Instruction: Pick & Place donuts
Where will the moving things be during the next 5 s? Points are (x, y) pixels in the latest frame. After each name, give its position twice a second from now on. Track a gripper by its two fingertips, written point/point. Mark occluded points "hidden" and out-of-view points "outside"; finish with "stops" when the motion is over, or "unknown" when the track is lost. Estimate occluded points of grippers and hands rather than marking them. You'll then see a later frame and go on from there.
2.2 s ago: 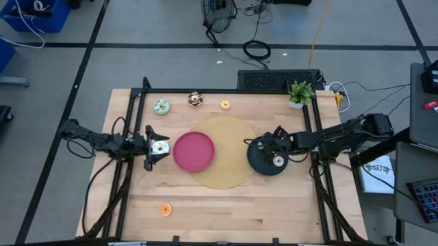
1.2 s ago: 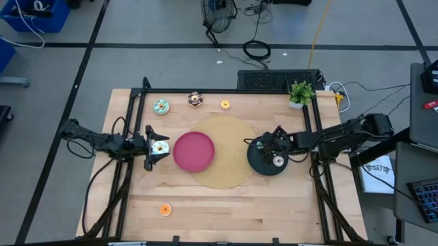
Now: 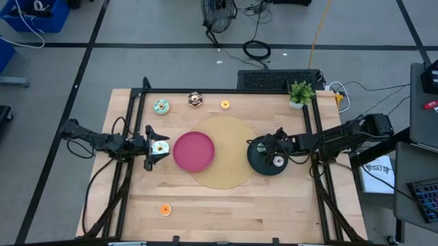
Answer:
robot's right gripper: (259, 151)/(264, 142) (258, 151)/(264, 142) (249, 143)/(254, 133) (239, 144)/(242, 132) (234, 142)/(237, 132) (222, 111)/(229, 102) (224, 107)/(231, 100) (228, 106)/(234, 100) (224, 111)/(230, 105) (222, 110)/(228, 104) (221, 108)/(225, 104)

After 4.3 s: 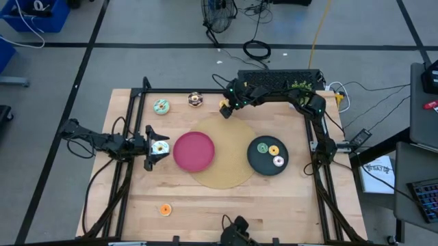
small yellow donut: (224, 105) (223, 105) (222, 106) (221, 113) (220, 120) (223, 130) (237, 150) (253, 158) (263, 158) (266, 159) (266, 160)
robot's right gripper: (222, 110)/(228, 104) (221, 108)/(227, 104) (221, 108)/(224, 105) (220, 108)/(222, 106) (219, 114)/(220, 112) (223, 130)/(224, 128) (237, 152)/(237, 149) (255, 159)/(255, 157) (265, 158)/(264, 156) (268, 159)/(267, 157) (268, 160)/(267, 157)

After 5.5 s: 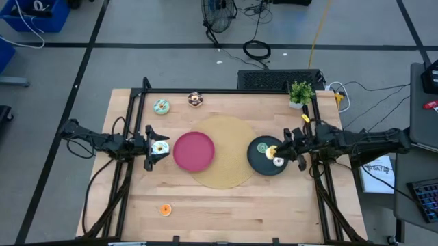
small yellow donut: (271, 154) (270, 161) (270, 169) stops
robot's right gripper: (273, 153)/(272, 150) (272, 160)/(273, 159) (271, 170)/(271, 169) (272, 168)/(272, 167) (272, 170)/(273, 165) (270, 169)/(272, 162) (265, 160)/(266, 153) (268, 158)/(266, 149) (271, 156)/(270, 148) (277, 152)/(276, 145) (276, 151)/(275, 144)

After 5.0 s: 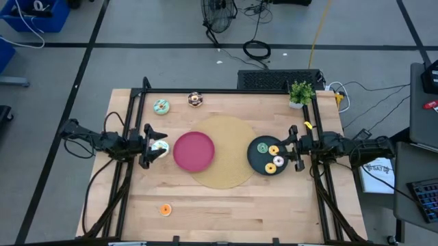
robot's left gripper: (168, 135)/(167, 149) (174, 149)/(171, 159) (181, 175)/(178, 187) (186, 194)/(188, 210) (160, 201)/(164, 216) (157, 202)/(161, 217) (157, 201)/(161, 216) (163, 203)/(167, 217) (162, 206)/(166, 221) (161, 207)/(166, 220) (165, 209)/(170, 219)

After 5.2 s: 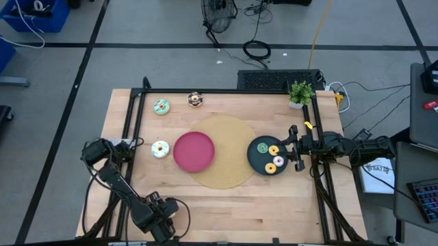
orange donut: (170, 211) (173, 210) hidden hidden hidden (215, 191) (231, 179) (237, 167) (239, 164) stops
robot's left gripper: (166, 209)/(170, 219) (168, 208)/(173, 218) (171, 207)/(175, 215) (177, 204)/(179, 211) (186, 198)/(188, 204) (213, 189)/(213, 196) (230, 175)/(231, 182) (236, 163)/(237, 170) (236, 160)/(238, 167) stops
robot's right gripper: (276, 152)/(275, 145) (276, 151)/(275, 145) (276, 152)/(275, 145) (276, 152)/(275, 144) (276, 151)/(275, 145) (275, 152)/(275, 144) (276, 151)/(275, 144) (276, 151)/(274, 145) (265, 153)/(265, 147) (251, 162)/(251, 149) (238, 167)/(237, 153)

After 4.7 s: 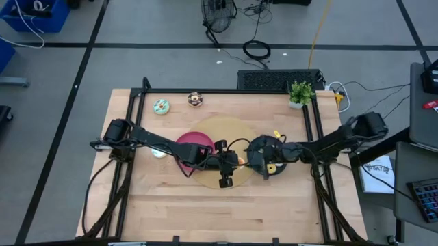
orange donut: (239, 163) (237, 162) (236, 162) (235, 162) (235, 162) (237, 162) (241, 161) (247, 159) (255, 157) stops
robot's left gripper: (236, 159)/(237, 166) (236, 159)/(237, 166) (231, 160)/(232, 166) (233, 160)/(234, 167) (233, 160)/(234, 166) (233, 160)/(234, 166) (235, 156)/(237, 166) (234, 151)/(237, 170) (232, 157)/(233, 177) stops
robot's right gripper: (244, 163)/(244, 150) (236, 167)/(236, 154) (236, 167)/(236, 154) (236, 167)/(236, 154) (236, 165)/(236, 156) (236, 164)/(236, 158) (236, 164)/(236, 157) (238, 164)/(238, 157) (254, 159)/(255, 153) (258, 157)/(259, 152) (259, 158)/(260, 152)

